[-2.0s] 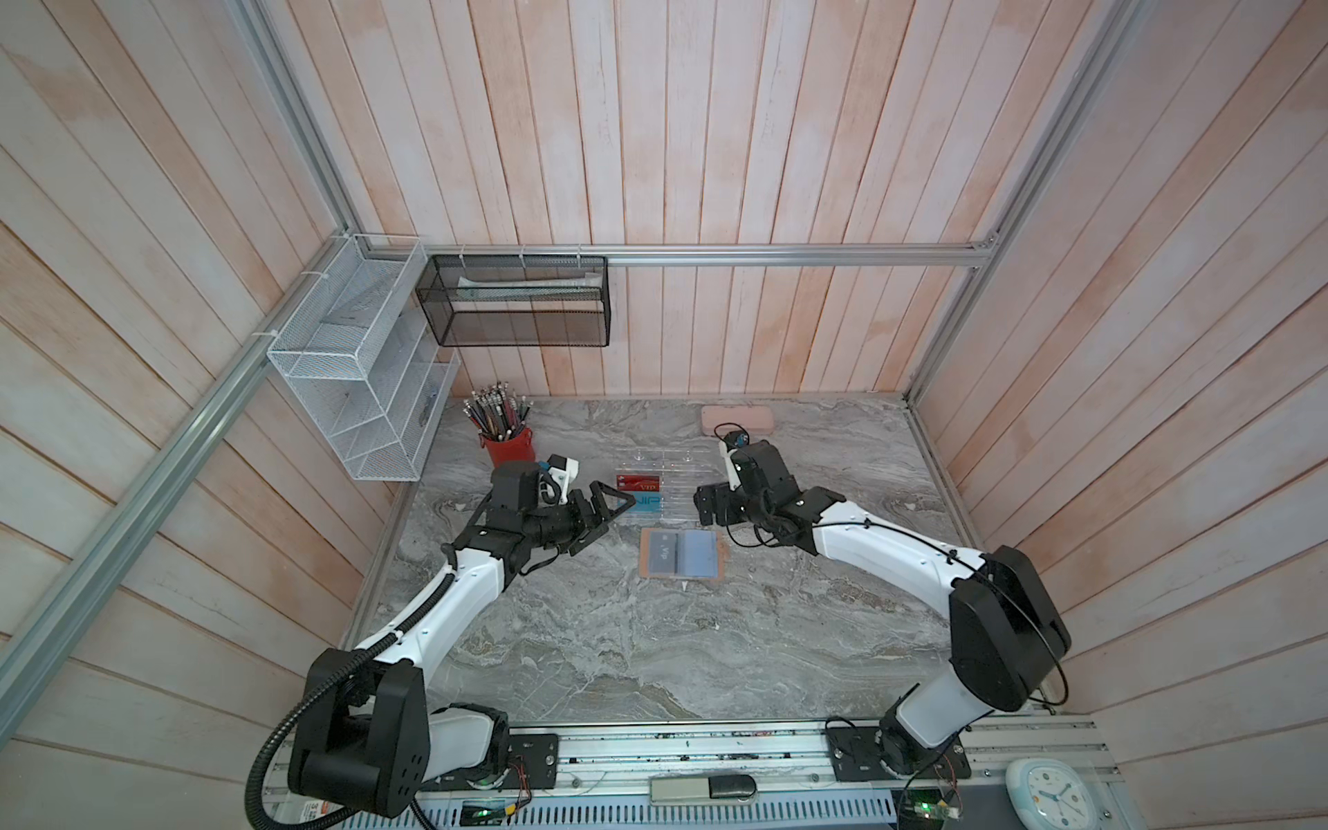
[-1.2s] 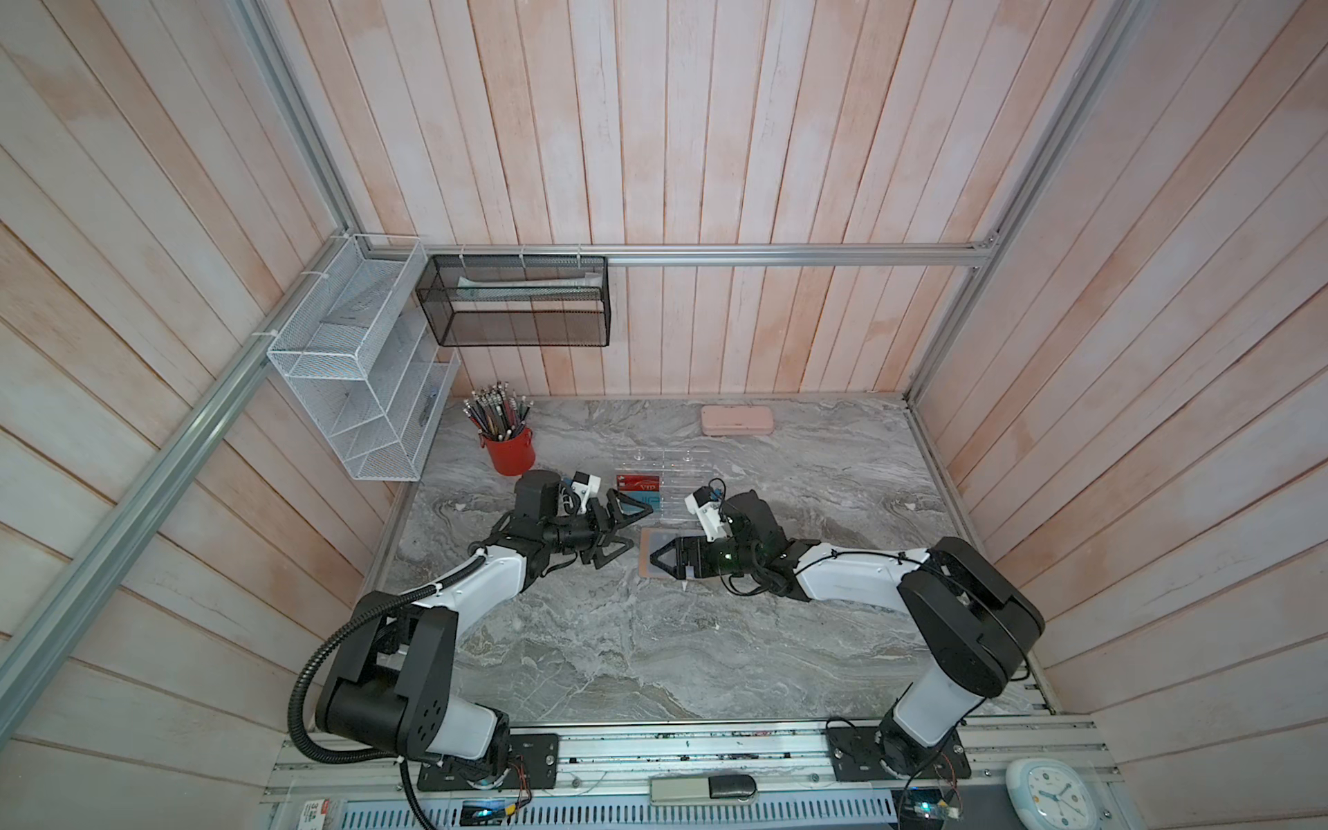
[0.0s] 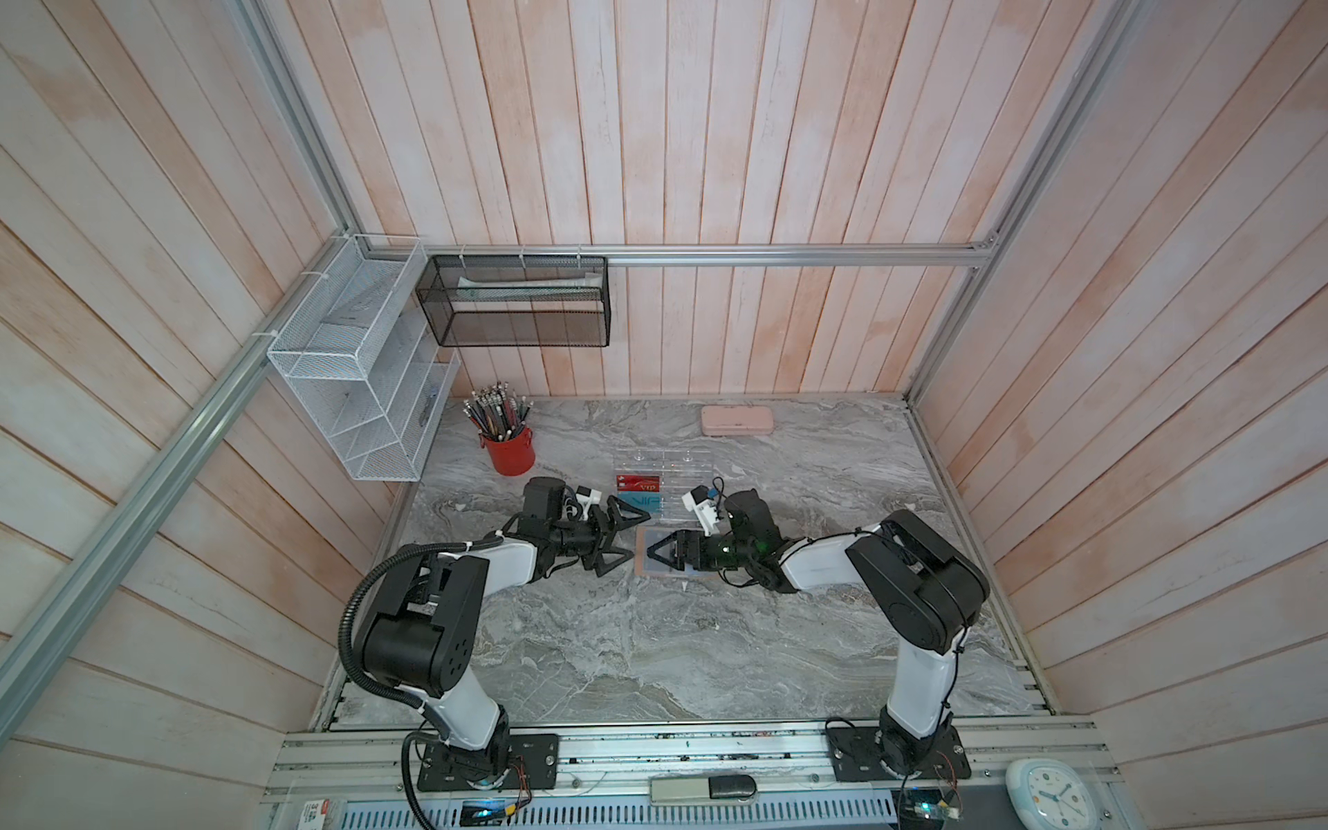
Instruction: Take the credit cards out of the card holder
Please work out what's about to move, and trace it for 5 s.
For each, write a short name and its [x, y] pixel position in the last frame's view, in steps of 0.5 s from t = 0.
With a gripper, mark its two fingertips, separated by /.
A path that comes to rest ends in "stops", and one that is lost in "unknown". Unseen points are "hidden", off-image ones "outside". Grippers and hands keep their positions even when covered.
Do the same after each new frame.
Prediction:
robot's right gripper: [649, 552]/[672, 554] [647, 550]/[668, 553] [662, 546]/[683, 547] [667, 551]/[689, 555] [656, 550]/[676, 554] [656, 549]/[674, 554] [658, 551]/[675, 557] [675, 545]/[694, 549] stops

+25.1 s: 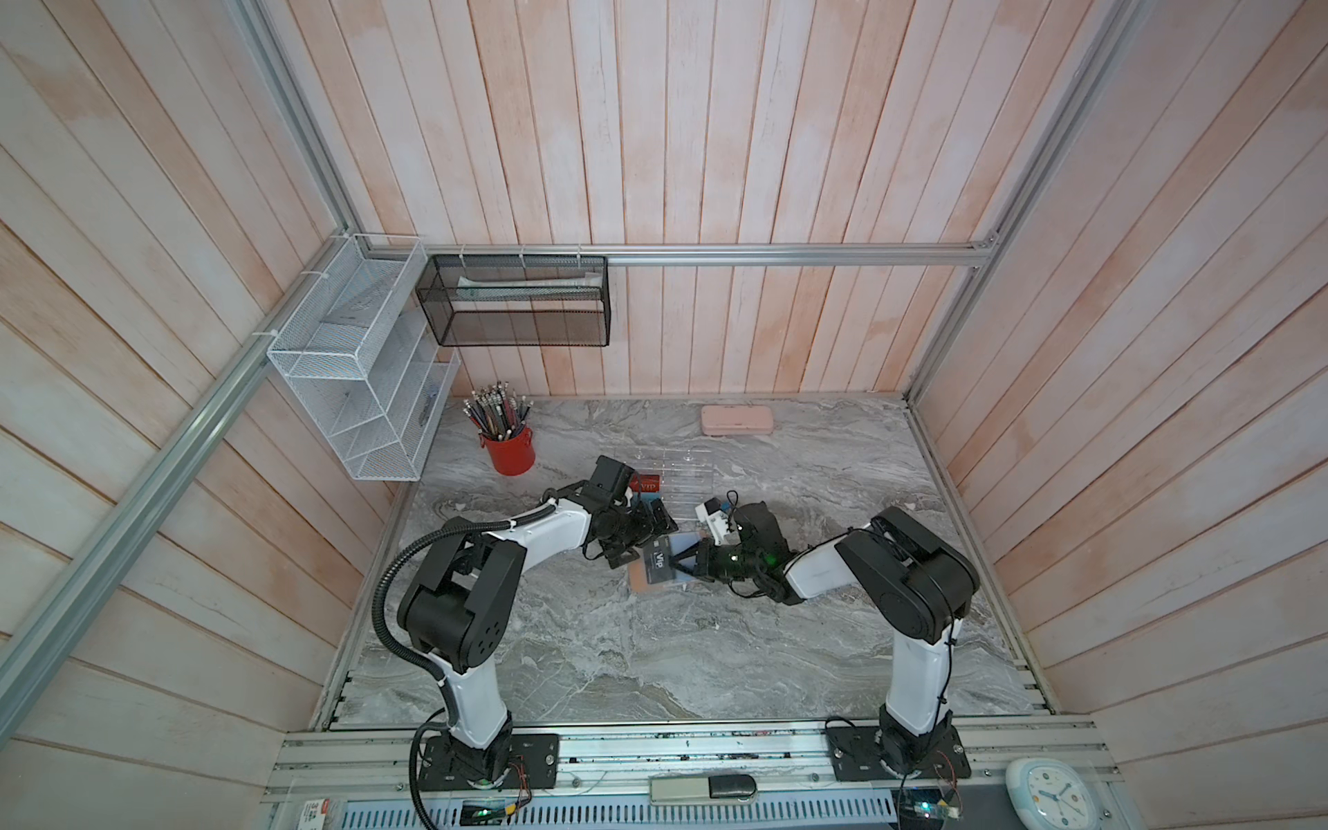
black credit card: [658, 558] [658, 558] [659, 558] [660, 558] [663, 558] [667, 558] [674, 556] [678, 554] [682, 552] [686, 543] [687, 529]
robot's left gripper: [640, 554]/[677, 528] [645, 553]/[681, 525] [645, 556]/[682, 529] [645, 555]/[681, 529] [645, 555]/[681, 529] [645, 555]/[681, 529] [644, 555]/[681, 529] [644, 554]/[681, 529] [637, 556]/[675, 530] [636, 520]/[675, 494] [641, 520]/[668, 483]
robot's right gripper: [670, 562]/[671, 563] [670, 562]/[670, 563] [670, 562]/[670, 562] [671, 562]/[671, 562] [673, 562]/[673, 562] [679, 560]/[679, 560] [686, 557]/[687, 557] [689, 554]/[689, 554] [693, 554]/[693, 554] [697, 542]/[698, 542] [694, 538]/[695, 538]

